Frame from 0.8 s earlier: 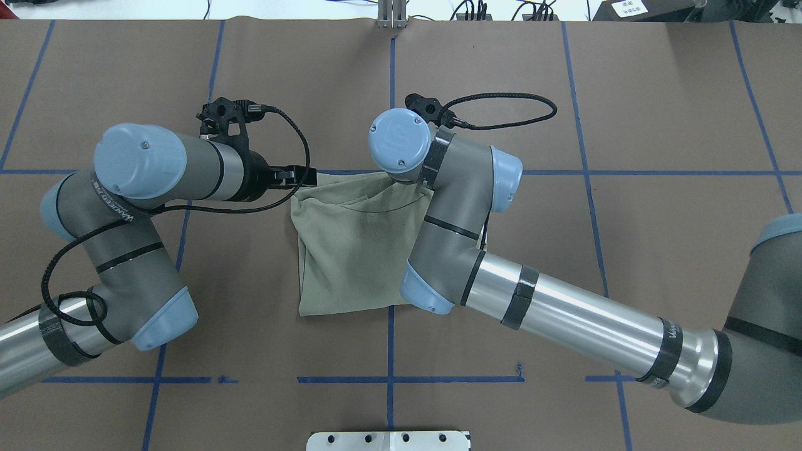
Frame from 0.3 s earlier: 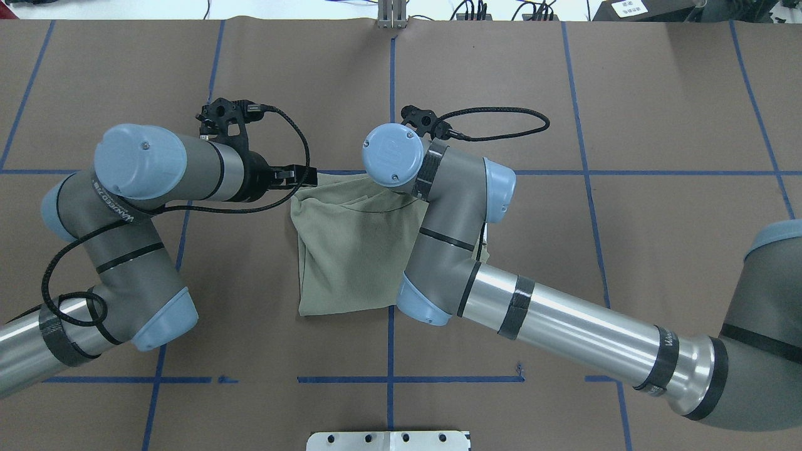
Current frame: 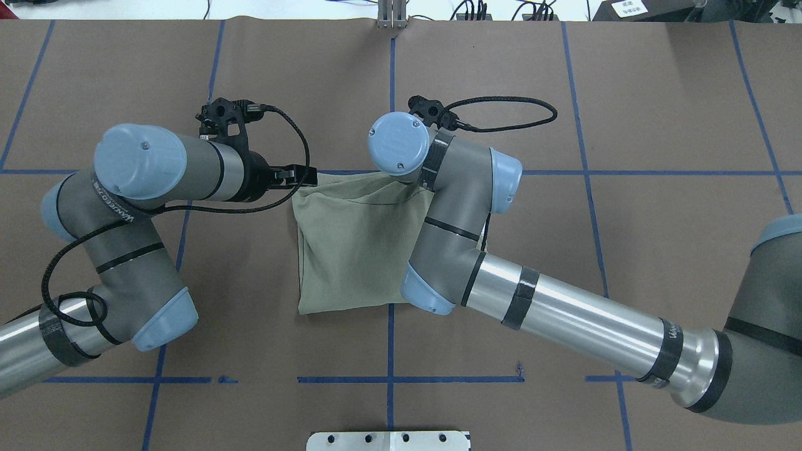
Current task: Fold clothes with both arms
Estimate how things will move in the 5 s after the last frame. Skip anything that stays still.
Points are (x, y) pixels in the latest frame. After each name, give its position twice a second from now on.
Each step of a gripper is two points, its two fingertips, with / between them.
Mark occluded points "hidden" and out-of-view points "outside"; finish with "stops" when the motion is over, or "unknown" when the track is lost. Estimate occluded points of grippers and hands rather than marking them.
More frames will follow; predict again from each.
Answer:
robot's left gripper: (270, 183)/(314, 180) (270, 184)/(314, 180) (271, 188)/(315, 184) (283, 204)/(326, 202) (293, 207)/(336, 206) (276, 188)/(319, 186) (246, 151)/(290, 151) (207, 126)/(254, 132) (49, 87)/(96, 110) outside outside
robot's right gripper: (416, 172)/(417, 173) (429, 164)/(430, 165) (417, 148)/(446, 157) (452, 121)/(499, 127) (467, 117)/(514, 122) (469, 118)/(517, 123) (470, 120)/(517, 125) (524, 113)/(572, 111) (694, 117)/(741, 104) outside outside

